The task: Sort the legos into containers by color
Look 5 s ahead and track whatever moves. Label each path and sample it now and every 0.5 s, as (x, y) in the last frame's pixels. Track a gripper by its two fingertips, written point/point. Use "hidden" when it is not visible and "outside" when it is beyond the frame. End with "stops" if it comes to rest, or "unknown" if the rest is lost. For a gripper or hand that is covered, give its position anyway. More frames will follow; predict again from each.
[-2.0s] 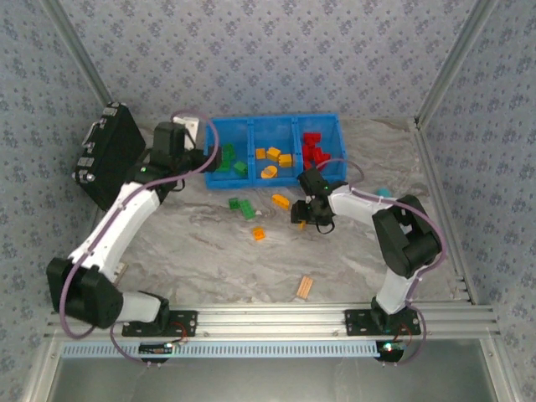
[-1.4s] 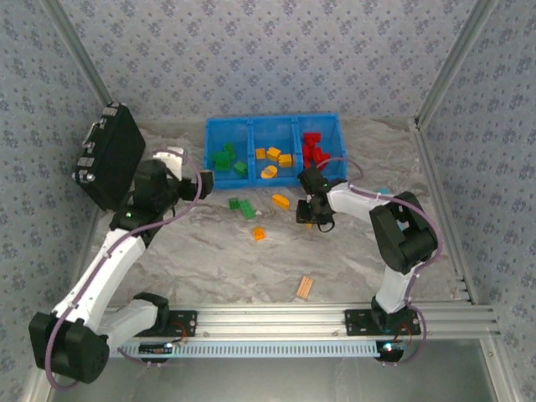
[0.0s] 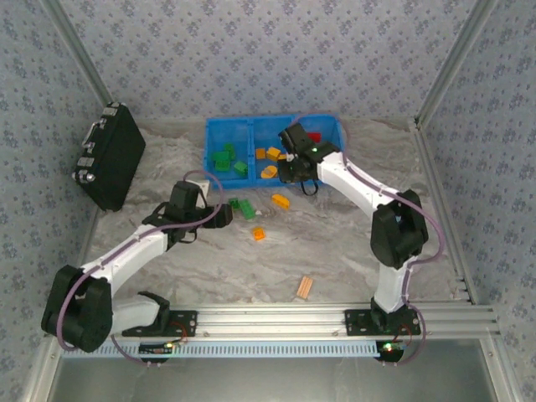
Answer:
robot's left gripper: (206, 212)/(229, 212) (218, 218)/(240, 216) (227, 217)/(248, 213) (234, 211)/(255, 207) (238, 216)/(252, 213) (241, 216)/(249, 215) (243, 226)/(251, 225) (235, 181)/(243, 180) (223, 158)/(231, 157) (228, 157)/(236, 156) (225, 162)/(235, 161)
robot's right gripper: (286, 175)/(293, 174) (277, 161)/(283, 160) (273, 163)/(282, 161) (274, 170)/(286, 167) (280, 156)/(294, 153) (291, 165)/(306, 162) (294, 181)/(308, 179) (280, 197)/(294, 192) (277, 204)/(291, 198) stops

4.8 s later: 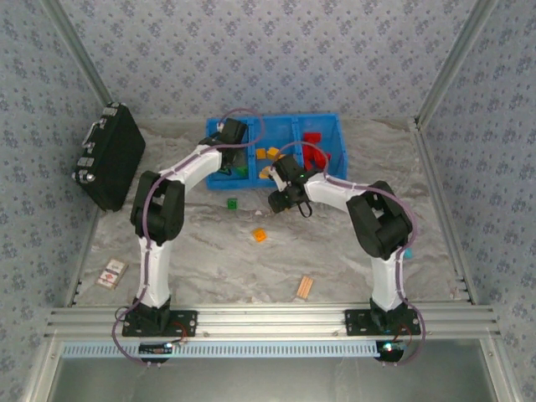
long curved orange lego: (283, 203) hidden hidden hidden hidden (274, 157) hidden (266, 163) stops
robot's left gripper: (227, 159)/(234, 159) (222, 163)/(237, 163) (210, 150)/(231, 150) (190, 174)/(213, 175) (180, 197)/(212, 198) (177, 193)/(208, 192) (187, 195)/(217, 198) (195, 214)/(224, 216) (204, 210)/(232, 215) (216, 205)/(242, 211) (223, 204)/(245, 207)
robot's right gripper: (276, 204)/(290, 198) (278, 203)/(286, 199) (281, 205)/(286, 202) (277, 193)/(282, 191) (274, 156)/(280, 154) (272, 149)/(278, 147) (268, 152)/(274, 150) (267, 157)/(274, 154) (267, 160)/(276, 157) (260, 153)/(271, 148) (269, 177)/(282, 171)

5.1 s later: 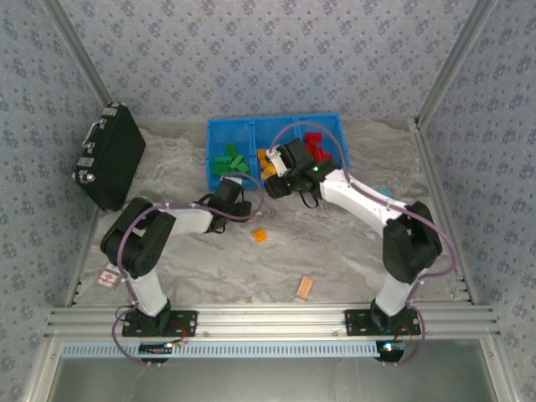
blue three-compartment bin: (277, 151) (277, 151) (277, 151) (277, 151) (277, 151) (277, 151) (274, 158) (270, 165) (269, 169) (274, 175) (276, 177)
orange wedge lego: hidden (284, 171) (284, 171) (284, 171) (284, 171) (285, 172) (281, 183) (276, 193) (275, 197) hidden hidden
long curved orange lego: (270, 162) (270, 162) (270, 162) (270, 162) (270, 162) (270, 162) (267, 172) (263, 182) (262, 188) (268, 192) (271, 193)
long green lego: (237, 161) (237, 161) (237, 161) hidden hidden (236, 162) (232, 170) (228, 177) (228, 184) (235, 190) (237, 193)
robot's left gripper: (225, 204)/(245, 207) (230, 202)/(243, 204) (231, 204)/(241, 205) (230, 166)/(240, 168) (226, 147)/(235, 147) (230, 148)/(239, 149) (225, 150)/(243, 151) (217, 157)/(242, 160) (209, 158)/(235, 163) (220, 168)/(243, 171) (232, 164)/(239, 165)
robot's right gripper: (271, 186)/(284, 178) (285, 213)/(299, 206) (283, 225)/(297, 219) (276, 232)/(289, 225) (267, 231)/(281, 222) (259, 231)/(272, 221) (253, 239)/(268, 227) (252, 238)/(266, 226) (254, 238)/(268, 227) stops

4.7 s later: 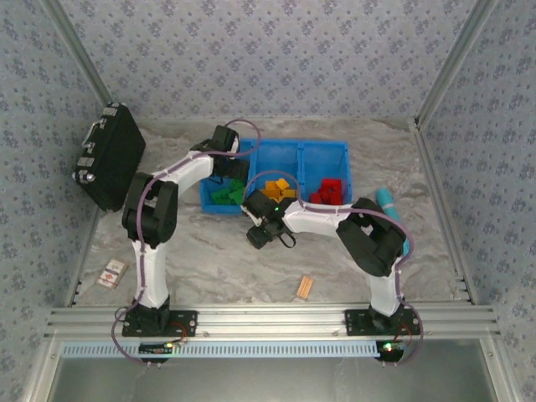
robot's left gripper: (222, 169)/(244, 172) (236, 162)/(242, 162) (230, 139)/(238, 140) (194, 163)/(205, 165) (183, 196)/(193, 196) (180, 204)/(191, 205) (182, 206)/(193, 206) (183, 209)/(196, 209) (173, 211)/(198, 209) (148, 202)/(176, 199) (147, 201)/(175, 196)
robot's right gripper: (257, 239)/(270, 228) (258, 237)/(269, 228) (261, 235)/(268, 229) (258, 238)/(264, 232) (264, 190)/(271, 185) (271, 167)/(278, 164) (272, 158)/(278, 155) (269, 169)/(279, 165) (267, 175)/(281, 169) (270, 162)/(288, 153) (316, 186)/(345, 177)

